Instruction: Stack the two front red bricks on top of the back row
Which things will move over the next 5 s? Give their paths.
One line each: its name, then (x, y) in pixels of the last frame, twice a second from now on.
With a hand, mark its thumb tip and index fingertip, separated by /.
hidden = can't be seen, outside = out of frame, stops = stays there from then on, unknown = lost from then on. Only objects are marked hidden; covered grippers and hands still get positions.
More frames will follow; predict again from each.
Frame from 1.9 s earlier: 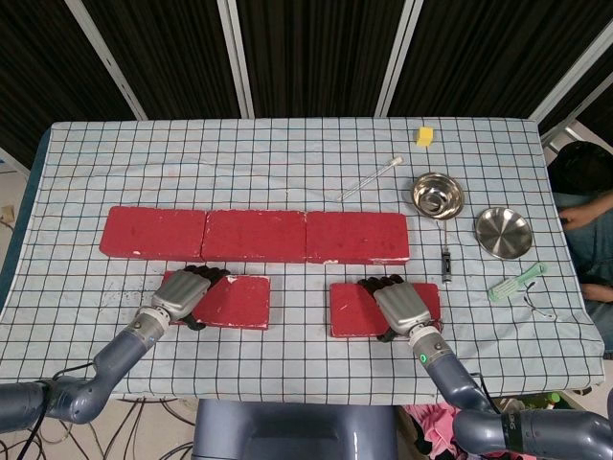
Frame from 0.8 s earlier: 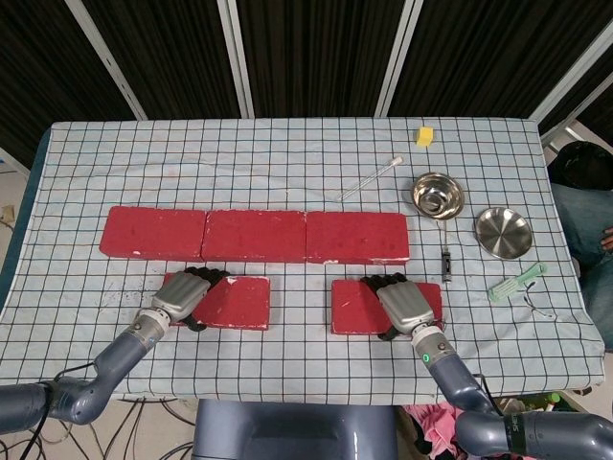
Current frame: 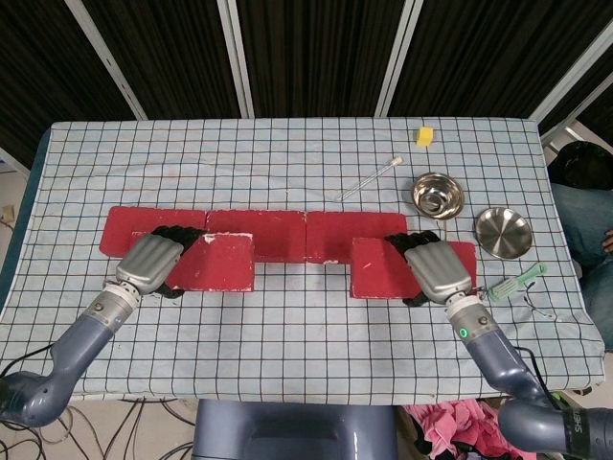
red brick with chipped corner: (190, 262) (186, 231) (194, 218) (203, 215) (199, 215) (194, 210) (207, 218) (217, 222) (222, 223) stops
red brick: (414, 269) (389, 228) (372, 220) (356, 222) (344, 223) (331, 229) stops
left robot hand: (182, 292)/(207, 232) (180, 260)/(201, 201) (187, 243)/(205, 188) (196, 241)/(213, 187) (192, 239)/(209, 186) (187, 235)/(205, 180) (197, 242)/(219, 190) (207, 246)/(230, 195) (213, 247)/(236, 196) stops
right robot hand: (403, 301)/(385, 238) (379, 257)/(360, 198) (362, 246)/(345, 191) (348, 246)/(330, 192) (336, 247)/(317, 194) (324, 252)/(306, 199) stops

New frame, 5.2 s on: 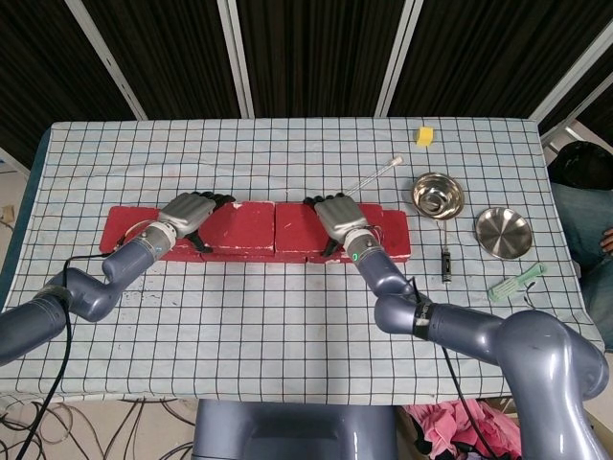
right robot hand: (321, 255)/(304, 201) (321, 254)/(304, 200) (321, 254)/(304, 201) (316, 254)/(299, 201) (315, 252)/(299, 200) (316, 253)/(298, 200) (317, 253)/(298, 198) (316, 252)/(297, 195) (316, 252)/(297, 194) (318, 249)/(300, 188) (357, 241)/(344, 173)

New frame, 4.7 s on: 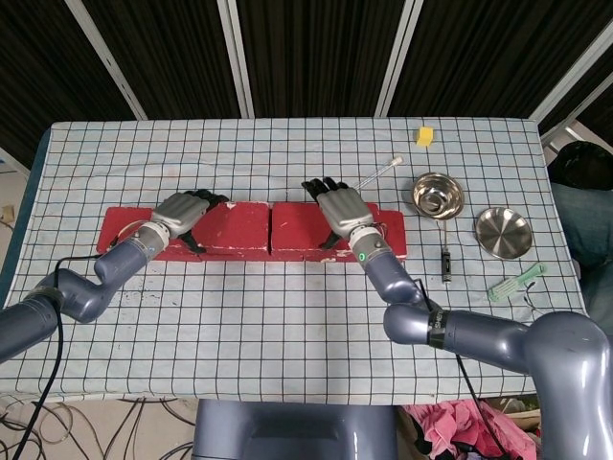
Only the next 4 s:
left robot hand: (205, 250)/(228, 199) (202, 249)/(226, 198) (204, 251)/(228, 201) (206, 250)/(230, 201) (209, 251)/(233, 201) (208, 252)/(233, 201) (204, 251)/(229, 198) (180, 250)/(205, 191) (123, 279)/(139, 212)
right robot hand: (320, 246)/(302, 184) (382, 237)/(373, 166) (426, 249)/(425, 177) (435, 254)/(438, 181) (438, 256)/(441, 183) (441, 256)/(443, 185) (442, 257)/(446, 186) (450, 260)/(455, 189) (490, 295)/(503, 222)

